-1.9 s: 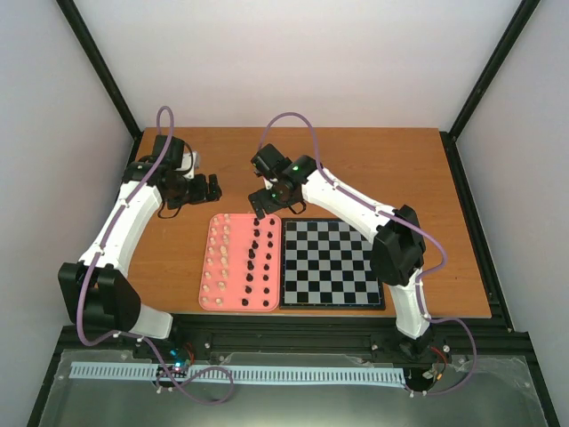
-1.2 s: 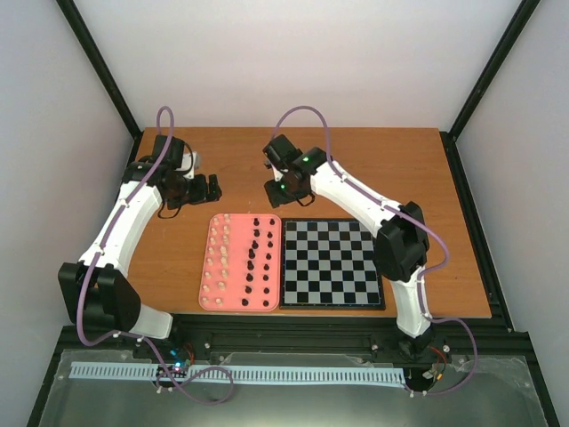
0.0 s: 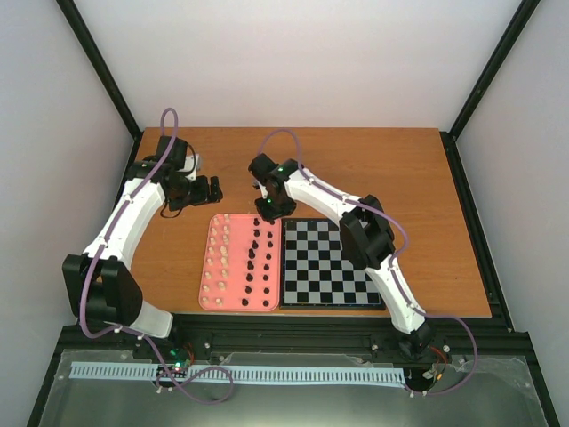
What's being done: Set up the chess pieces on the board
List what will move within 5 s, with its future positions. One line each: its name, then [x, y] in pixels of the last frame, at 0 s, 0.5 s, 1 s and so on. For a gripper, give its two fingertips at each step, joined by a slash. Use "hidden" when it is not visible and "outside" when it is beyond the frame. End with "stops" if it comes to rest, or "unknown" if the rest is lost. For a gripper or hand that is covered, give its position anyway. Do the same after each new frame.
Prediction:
black pawn: [271, 222] [271, 222] [271, 222] [271, 220] hidden [354, 223] stops
robot's right gripper: [266, 220]/[273, 218] [268, 223]/[274, 221] [269, 224]/[273, 222] [271, 221]/[272, 221] [324, 200]/[325, 200] [355, 224]/[356, 224] [355, 224]/[356, 224] [354, 224]/[355, 224] [354, 224]/[355, 224] [348, 228]/[360, 227] [308, 193]/[323, 190]

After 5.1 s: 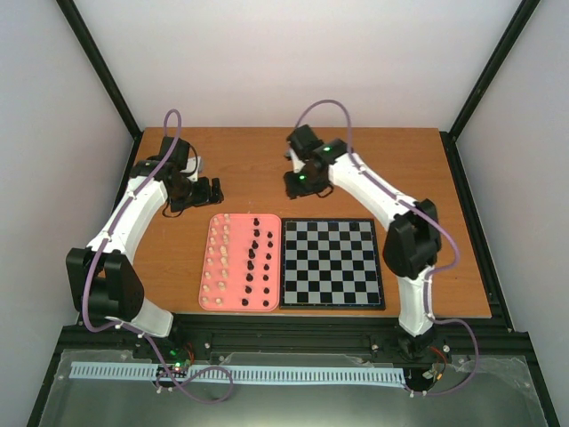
black rook: [256, 222] [256, 222] [256, 222] [256, 222] [256, 222] [255, 220] hidden [367, 223] stops
robot's right gripper: [288, 195]/[302, 191] [252, 219]/[266, 215] [250, 223]/[261, 220] [251, 223]/[260, 221] [253, 222]/[256, 221] [253, 217]/[255, 216] [318, 197]/[320, 196] [366, 222]/[368, 222] stops

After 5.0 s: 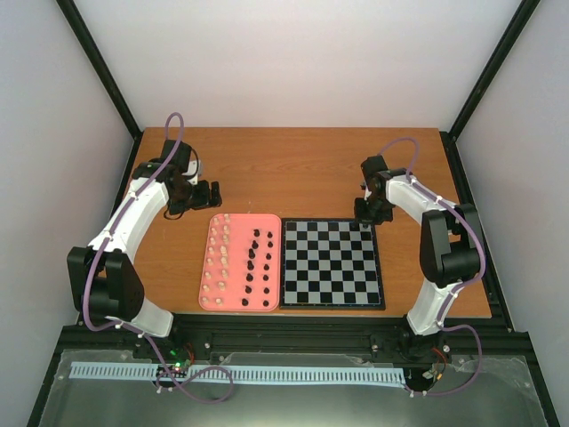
robot's right gripper: [365, 223]/[367, 223] [362, 227]/[369, 227] [362, 219]/[375, 220] [290, 203]/[302, 200] [250, 224]/[261, 220] [249, 236]/[260, 232] [252, 238]/[261, 234] [256, 234]/[257, 234] [286, 201]/[287, 201] [362, 228]/[363, 228] [367, 233]/[368, 233]

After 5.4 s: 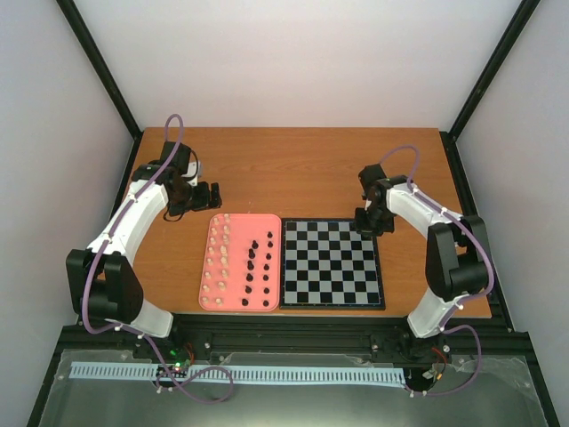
black pawn: [269, 235] [269, 235] [269, 235] [269, 235] [269, 235] [269, 235] [269, 235] [269, 230] hidden [352, 236] [354, 235]
robot's right gripper: [367, 234]/[368, 234] [366, 235]/[369, 235] [362, 235]/[374, 236] [314, 206]/[327, 204] [264, 231]/[276, 227] [265, 239]/[275, 235] [265, 237]/[272, 235] [269, 233]/[271, 232] [319, 223]/[321, 222] [352, 235]/[353, 235] [356, 234]/[358, 234]

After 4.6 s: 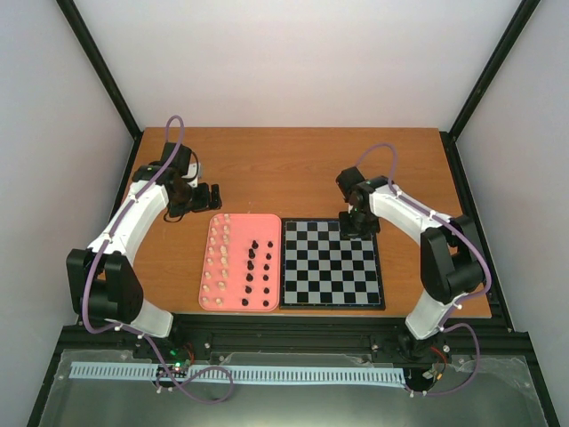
black pawn: [269, 245] [269, 245] [269, 245] [269, 245] [269, 245] [269, 245] [269, 245] hidden hidden [352, 244] [354, 244]
robot's right gripper: [354, 236]/[355, 236] [356, 235]/[358, 235] [355, 236]/[358, 236] [353, 234]/[358, 234] [338, 220]/[349, 218] [270, 236]/[279, 232] [265, 247]/[273, 243] [270, 245]/[271, 245] [276, 229]/[277, 229] [347, 236]/[348, 236] [358, 244]/[359, 244]

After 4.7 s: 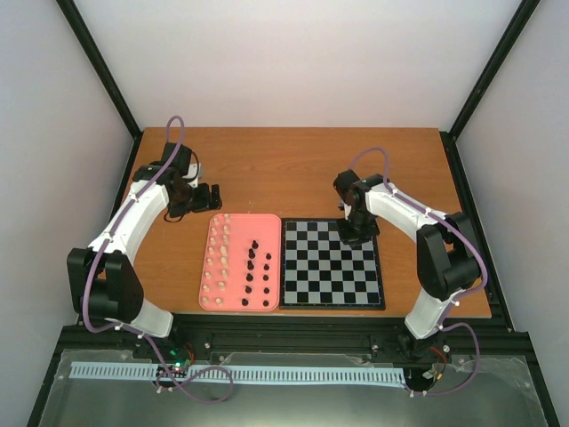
black pawn: [269, 256] [269, 256] [269, 256] [269, 256] [269, 256] [269, 256] [269, 256] [269, 256] [269, 256] [274, 246] [328, 249]
robot's right gripper: [353, 244]/[354, 244] [359, 244]/[360, 243] [358, 244]/[359, 244] [357, 244]/[359, 243] [349, 238]/[359, 236] [285, 234]/[295, 230] [262, 252]/[270, 248] [265, 258]/[273, 254] [269, 258]/[270, 257] [273, 252]/[274, 251] [336, 246]/[338, 245]

